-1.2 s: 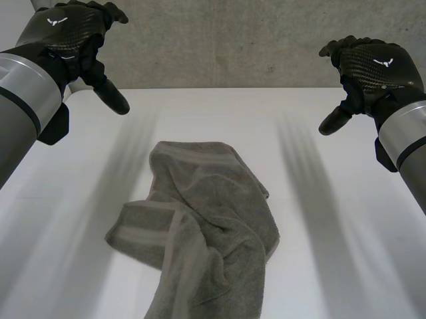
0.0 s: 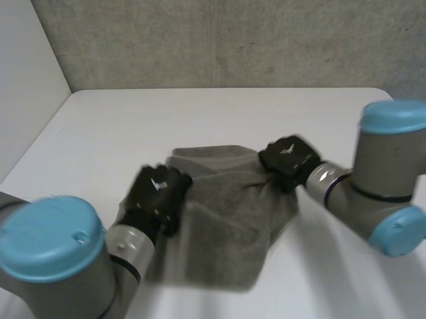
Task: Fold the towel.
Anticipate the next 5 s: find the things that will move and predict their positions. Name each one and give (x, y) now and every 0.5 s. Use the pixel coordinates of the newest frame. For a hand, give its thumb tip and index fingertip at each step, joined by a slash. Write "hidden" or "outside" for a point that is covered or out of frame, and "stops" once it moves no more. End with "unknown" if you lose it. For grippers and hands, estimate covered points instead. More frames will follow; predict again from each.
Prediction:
gray towel: (210, 216) (234, 197) (222, 195) (216, 193) (220, 193) (226, 193) (243, 192) (237, 175) (231, 157) (226, 134) (224, 88)
left robot hand: (171, 231)/(189, 181) (150, 190)/(158, 156) (135, 175)/(135, 128) (134, 198)/(143, 146) (143, 216)/(158, 169) (151, 214)/(164, 170) (152, 216)/(164, 177) (127, 176)/(138, 136) (102, 137)/(112, 96) (82, 95)/(91, 56) (88, 47)/(95, 21)
right robot hand: (286, 189)/(262, 162) (307, 165)/(282, 141) (290, 163)/(263, 124) (288, 214)/(259, 169) (305, 228)/(281, 190) (334, 195)/(318, 163) (363, 183)/(350, 158) (382, 145)/(370, 120) (401, 107)/(390, 82) (414, 70)/(403, 46) (403, 35)/(392, 17)

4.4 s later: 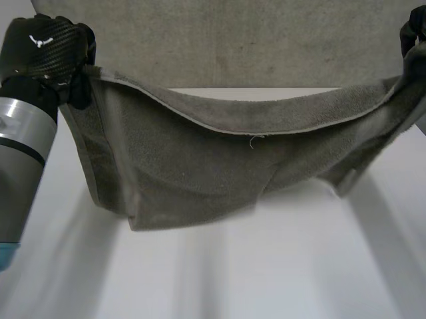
gray towel: (226, 143) (224, 97) (226, 81) (236, 168) (234, 169) (230, 171) (225, 173) stops
left robot hand: (81, 105)/(91, 63) (87, 57)/(94, 28) (98, 53)/(104, 33) (123, 194)/(134, 165) (123, 201)/(135, 171) (128, 208)/(146, 168) (133, 221)/(157, 178) (125, 229)/(150, 188) (122, 221)/(143, 181) (123, 217)/(143, 182) (123, 213)/(140, 183)
right robot hand: (416, 76)/(405, 52) (405, 42)/(395, 23) (390, 49)/(378, 33) (363, 189)/(346, 171) (355, 204)/(337, 184) (347, 210)/(325, 181) (353, 210)/(329, 176) stops

